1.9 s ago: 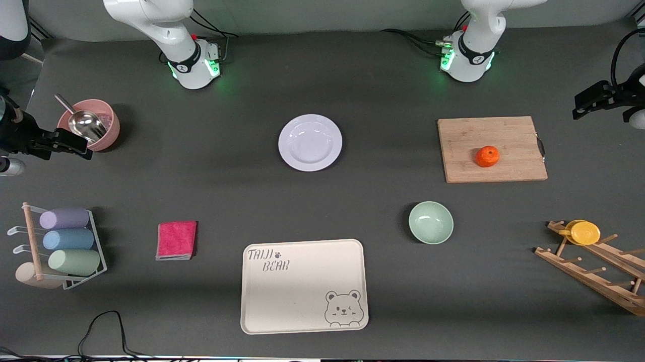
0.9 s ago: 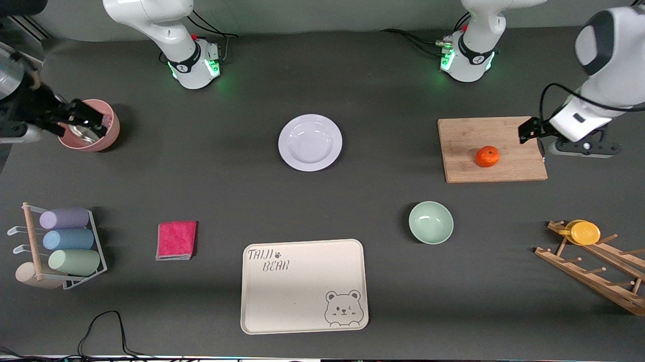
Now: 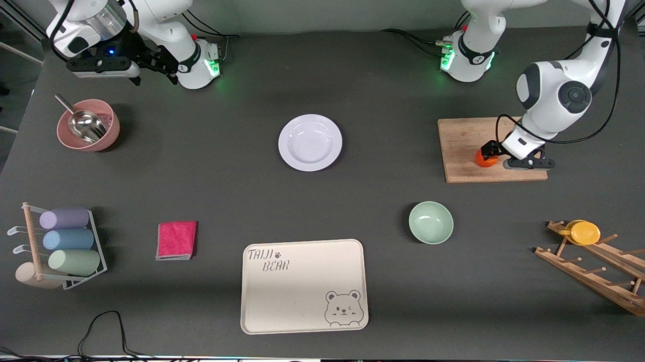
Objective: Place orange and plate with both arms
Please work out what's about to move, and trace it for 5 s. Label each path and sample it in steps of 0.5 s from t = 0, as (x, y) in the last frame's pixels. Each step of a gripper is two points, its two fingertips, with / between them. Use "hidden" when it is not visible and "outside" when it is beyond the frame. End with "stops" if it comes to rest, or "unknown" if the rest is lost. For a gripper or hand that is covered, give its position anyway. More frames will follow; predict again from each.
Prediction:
orange: (488, 156) (488, 156) (489, 156) (496, 153) (482, 133) (408, 104) (336, 107) (316, 131) (314, 139) (312, 144) hidden
robot's left gripper: (486, 158)/(514, 159) (481, 154)/(508, 154) (482, 155)/(500, 155) (492, 153)/(511, 154) (477, 131)/(500, 128) (394, 97)/(417, 92) (323, 105)/(343, 100) (304, 133)/(322, 128) (301, 141)/(318, 138) (300, 142)/(319, 139) (299, 151)/(326, 144)
robot's right gripper: (141, 84)/(175, 83) (162, 83)/(192, 79) (188, 105)/(208, 95) (209, 120)/(219, 107) (226, 136)/(231, 124) (239, 140)/(241, 129) (239, 141)/(241, 130) (242, 139)/(243, 132) stops

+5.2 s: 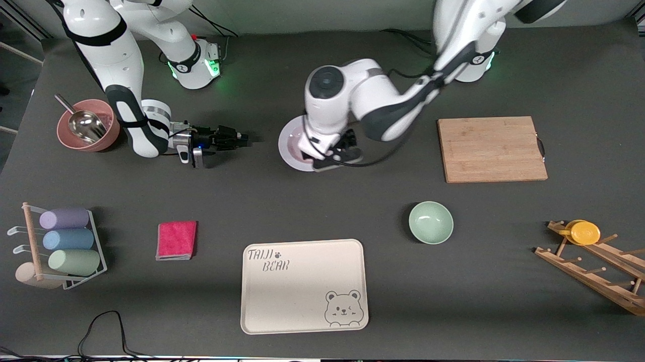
orange: hidden (312, 144) (312, 144) (312, 144) (313, 145) (314, 156) (311, 182) (309, 207) (311, 243) (315, 271) (316, 277)
pale lavender plate: (310, 142) (310, 142) (310, 142) (310, 142) (311, 143) (312, 154) (309, 179) (307, 205) (309, 239) (314, 267) (314, 274)
robot's left gripper: (317, 160)/(345, 152) (408, 186)/(442, 173) (498, 185)/(538, 178) (573, 161)/(616, 160) (563, 123)/(607, 124) (558, 121)/(600, 124) (557, 122)/(600, 124) (557, 126)/(600, 129) (554, 127)/(598, 130) (556, 127)/(600, 130) (560, 127)/(604, 130)
robot's right gripper: (247, 143)/(248, 137) (264, 146)/(266, 141) (286, 152)/(288, 146) (288, 152)/(290, 147) (289, 150)/(290, 149) (292, 153)/(292, 153) (287, 155)/(287, 155) (277, 201)/(277, 200) (278, 252)/(279, 251) (282, 277)/(282, 277) (288, 277)/(288, 277)

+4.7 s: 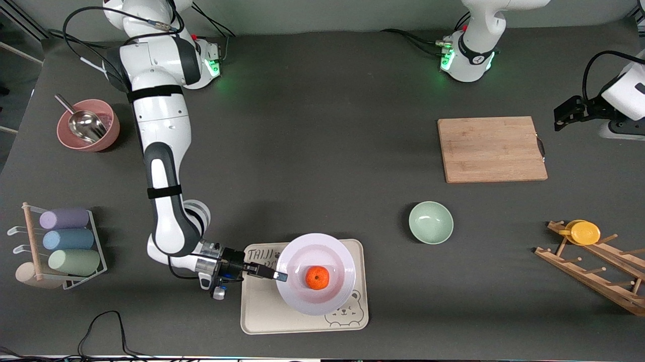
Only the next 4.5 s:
robot's left gripper: (558, 127)/(602, 130) (560, 128)/(603, 131) (559, 132)/(602, 134) (562, 133)/(605, 135) (562, 134)/(605, 136) (565, 135)/(607, 137) (565, 135)/(608, 137) (566, 135)/(609, 136) (570, 134)/(611, 135) (572, 130)/(613, 132)
robot's right gripper: (287, 279)/(287, 278) (287, 277)/(287, 277) (286, 278)/(287, 277) (283, 278)/(287, 276) (276, 278)/(283, 275) (234, 280)/(250, 273) (149, 253)/(174, 240) (64, 207)/(101, 193) (49, 165)/(90, 157) (42, 155)/(82, 148)

